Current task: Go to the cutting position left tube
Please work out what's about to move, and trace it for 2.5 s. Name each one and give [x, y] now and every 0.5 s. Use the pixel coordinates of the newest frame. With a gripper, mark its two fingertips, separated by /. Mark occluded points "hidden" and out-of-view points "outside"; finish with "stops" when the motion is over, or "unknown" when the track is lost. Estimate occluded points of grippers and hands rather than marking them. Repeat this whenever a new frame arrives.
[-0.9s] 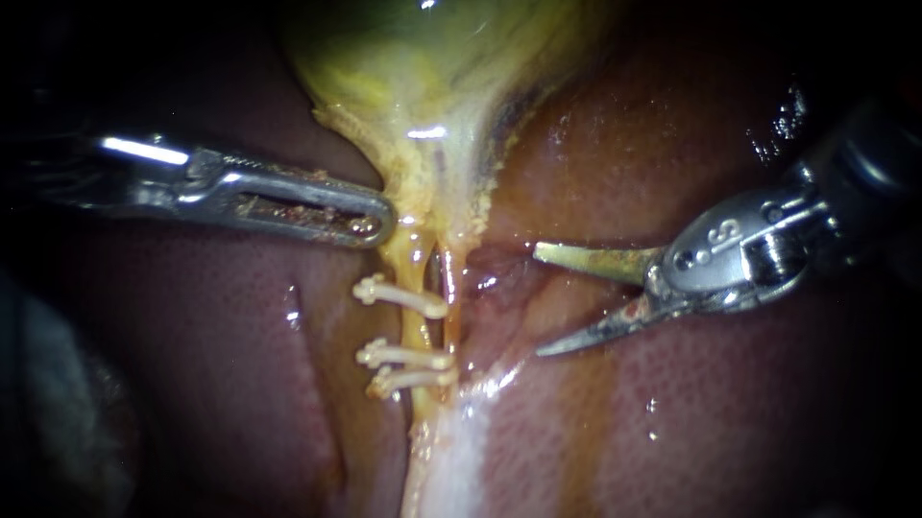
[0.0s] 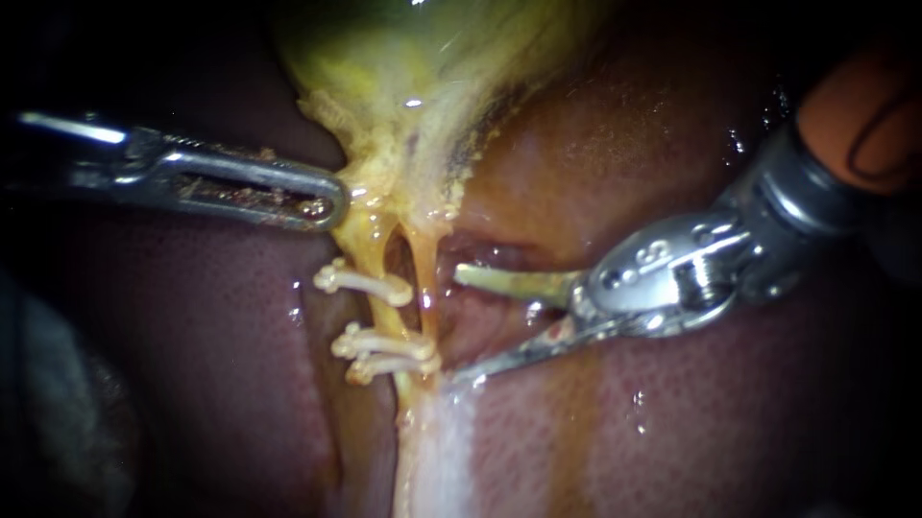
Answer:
yellow duct with white clips: [386, 312] [386, 312] [385, 312] [380, 313] [373, 315] [367, 316]
right gripper: [457, 272]/[447, 380] [415, 294]/[407, 386] [401, 293]/[389, 378] [364, 293]/[350, 372] [320, 295]/[305, 368] [277, 296]/[260, 363]

